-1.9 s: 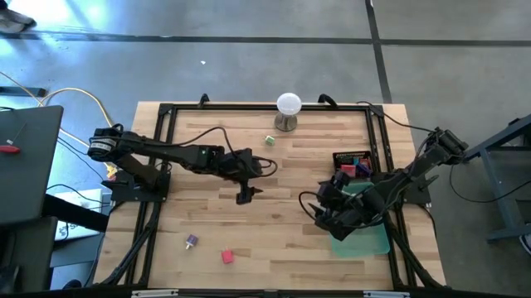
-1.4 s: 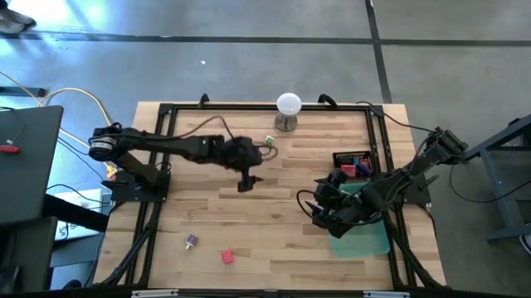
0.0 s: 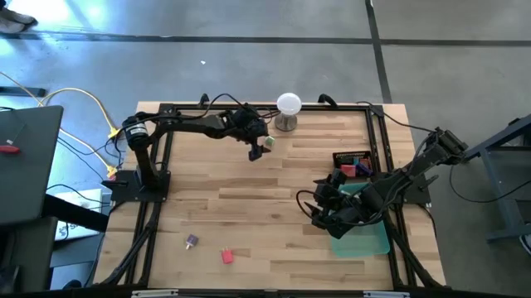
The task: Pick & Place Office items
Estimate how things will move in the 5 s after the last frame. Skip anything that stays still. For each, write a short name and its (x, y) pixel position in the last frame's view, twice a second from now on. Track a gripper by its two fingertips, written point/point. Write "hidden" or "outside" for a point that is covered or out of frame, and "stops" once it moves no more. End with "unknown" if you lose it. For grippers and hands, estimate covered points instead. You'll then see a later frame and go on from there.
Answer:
green plug adapter: (270, 141) (270, 141) (270, 141) (270, 142) (270, 142) (269, 143) (268, 143) (268, 143) (269, 144) (269, 147) (268, 155)
robot's left gripper: (269, 136)/(270, 151) (264, 123)/(268, 138) (269, 129)/(269, 145) (273, 135)/(273, 150) (272, 134)/(273, 149) (271, 134)/(272, 149) (271, 136)/(272, 150) (270, 137)/(272, 150) (271, 139)/(272, 149) (270, 146)/(271, 151) (268, 152)/(269, 158)

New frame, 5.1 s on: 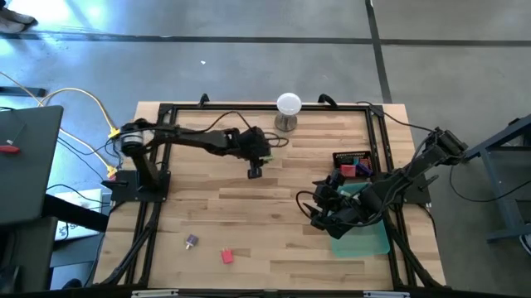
green plug adapter: (267, 157) (271, 182) (266, 200) (274, 201) (279, 195) (282, 193) (297, 198) (315, 205) (339, 217) hidden hidden
robot's left gripper: (267, 155)/(268, 161) (268, 174)/(267, 181) (269, 196)/(269, 202) (275, 193)/(275, 198) (279, 188)/(280, 193) (282, 186)/(283, 192) (282, 186)/(283, 195) (283, 196)/(282, 207) (283, 194)/(283, 206) (281, 194)/(279, 207) (279, 199)/(277, 212)
robot's right gripper: (304, 201)/(312, 183) (290, 201)/(300, 183) (278, 205)/(285, 187) (275, 208)/(280, 188) (272, 207)/(276, 188) (272, 201)/(275, 188) (274, 200)/(275, 192) (296, 200)/(299, 193) (333, 218)/(336, 212) (353, 226)/(359, 222) (351, 232)/(357, 228)

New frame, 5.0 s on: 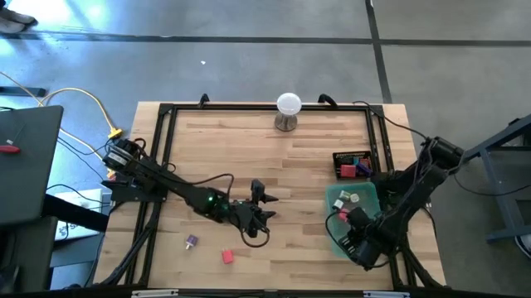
robot's left gripper: (279, 199)/(277, 212) (279, 199)/(276, 211) (278, 199)/(276, 211) (269, 190)/(268, 203) (242, 205)/(240, 219) (229, 201)/(230, 214) (215, 204)/(222, 219) (196, 210)/(207, 223) (188, 222)/(199, 236) (188, 235)/(200, 248) (187, 237)/(200, 249)
robot's right gripper: (351, 232)/(357, 228) (341, 233)/(346, 228) (339, 233)/(347, 224) (341, 226)/(350, 217) (327, 211)/(334, 201) (309, 209)/(315, 196) (298, 189)/(307, 178) (292, 190)/(300, 179) (286, 192)/(292, 179) (282, 189)/(287, 176) (280, 197)/(284, 183)

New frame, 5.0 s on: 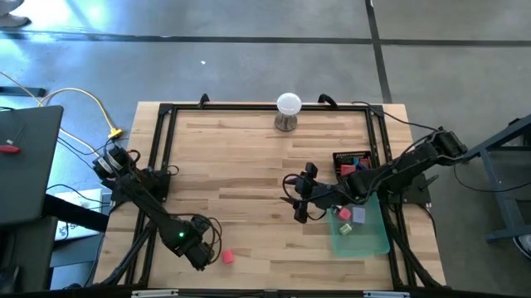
robot's left gripper: (187, 237)/(200, 249) (186, 235)/(199, 246) (187, 237)/(197, 246) (194, 229)/(198, 234) (205, 217)/(208, 222) (235, 205)/(237, 211) (261, 209)/(263, 216) (265, 210)/(267, 218) (272, 208)/(273, 216) (271, 211)/(272, 219) (271, 208)/(272, 224)
robot's right gripper: (280, 197)/(284, 183) (280, 197)/(284, 183) (280, 199)/(284, 186) (280, 199)/(284, 186) (281, 203)/(283, 190) (279, 207)/(280, 194) (268, 220)/(267, 205) (264, 224)/(263, 207) (263, 223)/(262, 208) (264, 221)/(263, 213) (273, 219)/(273, 211)

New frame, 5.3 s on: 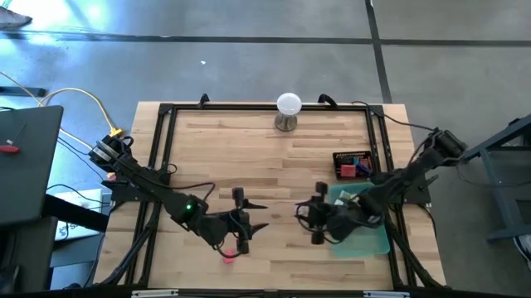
robot's left gripper: (268, 208)/(269, 223) (263, 215)/(262, 230) (259, 215)/(259, 229) (261, 215)/(260, 230) (265, 217)/(264, 232) (266, 217)/(266, 233) (266, 218)/(266, 233) (271, 216)/(272, 232) (262, 225)/(260, 241) (242, 230)/(241, 246) (241, 237)/(237, 259)
robot's right gripper: (294, 214)/(295, 206) (321, 221)/(323, 215) (341, 213)/(345, 208) (366, 212)/(371, 208) (370, 210)/(376, 207) (363, 208)/(371, 203) (355, 206)/(364, 199) (337, 203)/(343, 196) (316, 198)/(321, 190) (302, 206)/(305, 198) (296, 213)/(300, 204)

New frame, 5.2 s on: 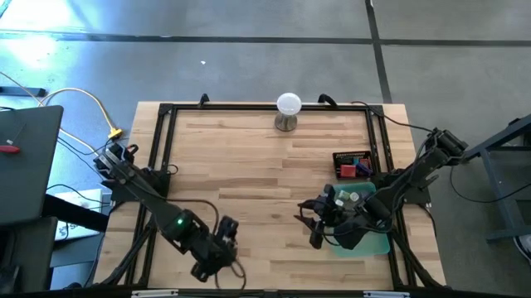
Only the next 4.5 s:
robot's left gripper: (237, 244)/(225, 265) (236, 248)/(224, 267) (237, 249)/(224, 267) (236, 251)/(222, 266) (232, 248)/(218, 263) (233, 249)/(219, 264) (232, 250)/(218, 264) (231, 252)/(218, 266) (232, 252)/(219, 264) (228, 256)/(221, 262)
robot's right gripper: (294, 215)/(298, 206) (294, 215)/(297, 206) (294, 215)/(297, 206) (291, 218)/(294, 209) (287, 219)/(290, 210) (287, 220)/(290, 211) (286, 221)/(289, 212) stops

